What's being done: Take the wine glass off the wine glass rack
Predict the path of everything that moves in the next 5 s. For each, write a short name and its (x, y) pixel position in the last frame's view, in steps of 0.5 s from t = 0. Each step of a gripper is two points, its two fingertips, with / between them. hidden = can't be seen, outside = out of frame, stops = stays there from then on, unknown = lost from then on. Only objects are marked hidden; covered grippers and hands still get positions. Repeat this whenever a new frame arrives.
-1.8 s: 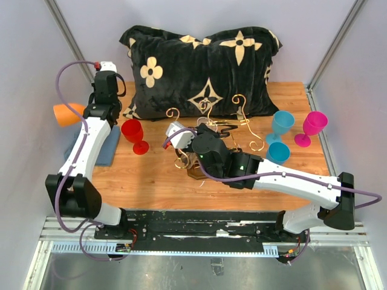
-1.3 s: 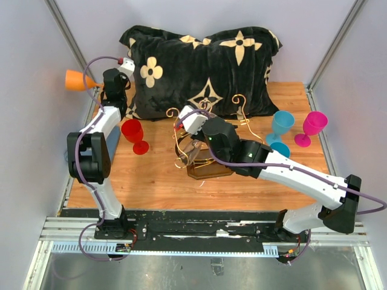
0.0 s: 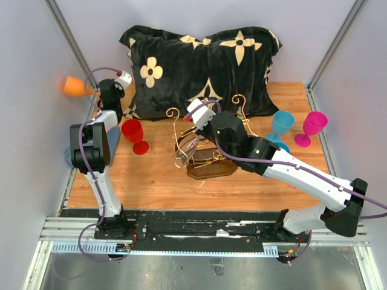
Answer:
orange plastic goblet: (78, 88) (82, 71) (88, 100) (100, 115) (112, 130) (124, 144) (131, 151) (139, 157) (147, 161) (153, 160) (163, 159)
robot's left gripper: (107, 89)/(107, 89) (115, 72)/(115, 73) (124, 105)/(124, 106) (141, 145)/(141, 145) (140, 151)/(140, 151) (149, 160)/(149, 160) (159, 163)/(159, 163) (163, 168)/(163, 168) (167, 174)/(167, 174) (175, 173)/(175, 173) (184, 173)/(184, 173)

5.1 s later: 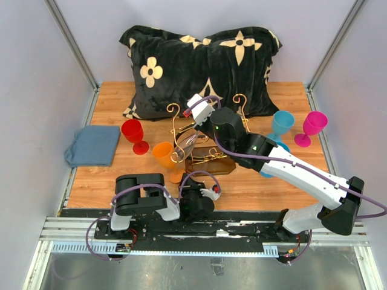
orange plastic goblet: (166, 159) (166, 159) (166, 160) (166, 161) (166, 162) (166, 164) (167, 165) (168, 166) (169, 167) (172, 169) (176, 172)
robot's left gripper: (185, 174)/(186, 174) (185, 175)/(185, 175) (185, 175)/(185, 175) (186, 176)/(186, 176) (187, 176)/(187, 176) (186, 176)/(186, 176) (189, 179)/(189, 179) (189, 181)/(189, 181) (189, 182)/(190, 182) (191, 182)/(191, 182) (199, 184)/(199, 184)

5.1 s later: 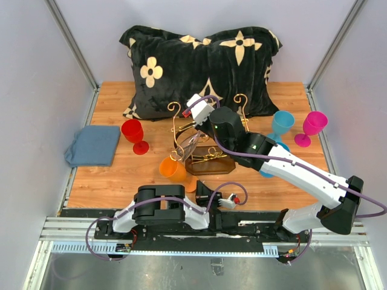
orange plastic goblet: (177, 173) (178, 174) (189, 180) (190, 182) (189, 186) stops
clear wine glass: (190, 144) (190, 144) (190, 144) (190, 144) (190, 144) (190, 144) (193, 141) (199, 132) (211, 119) (221, 111) (216, 113)
robot's left gripper: (199, 184)/(199, 184) (198, 186)/(199, 186) (201, 194)/(201, 194) (203, 194)/(205, 197) (210, 196)/(214, 203) (223, 209)/(229, 218) (229, 218)/(235, 228) (231, 208)/(242, 220) (206, 178)/(219, 187) (186, 149)/(201, 154) (165, 133)/(183, 136)
robot's right gripper: (208, 115)/(208, 114) (207, 115)/(208, 114) (207, 114)/(208, 114) (207, 114)/(208, 114) (207, 114)/(208, 114) (207, 114)/(208, 114) (206, 116)/(207, 115) (213, 104)/(214, 103) (232, 92)/(233, 91) (259, 85)/(260, 84) (254, 87)/(256, 87)

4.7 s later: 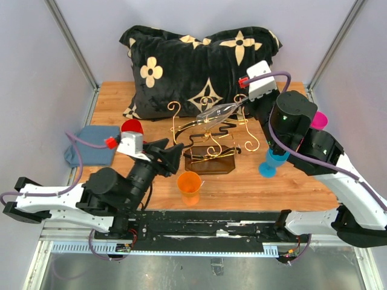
clear wine glass: (221, 112) (212, 114) (208, 117) (206, 116) (202, 116) (186, 111) (149, 100) (142, 117) (156, 146) (164, 158) (165, 161)
robot's left gripper: (170, 139)/(185, 143) (160, 124)/(177, 126) (173, 126)/(188, 128) (177, 126)/(190, 127) (187, 127)/(189, 128) (175, 127)/(176, 127) (145, 104)/(145, 104) (149, 112)/(150, 112) (158, 148)/(159, 148) (167, 159)/(168, 159) (160, 158)/(174, 159)
robot's right gripper: (258, 86)/(259, 86) (248, 89)/(249, 89) (242, 91)/(243, 91) (242, 91)/(243, 90) (239, 92)/(240, 91) (225, 96)/(237, 91) (231, 96)/(253, 88) (233, 101)/(255, 93) (240, 102)/(264, 96) (245, 102)/(270, 98) (247, 105)/(272, 102)

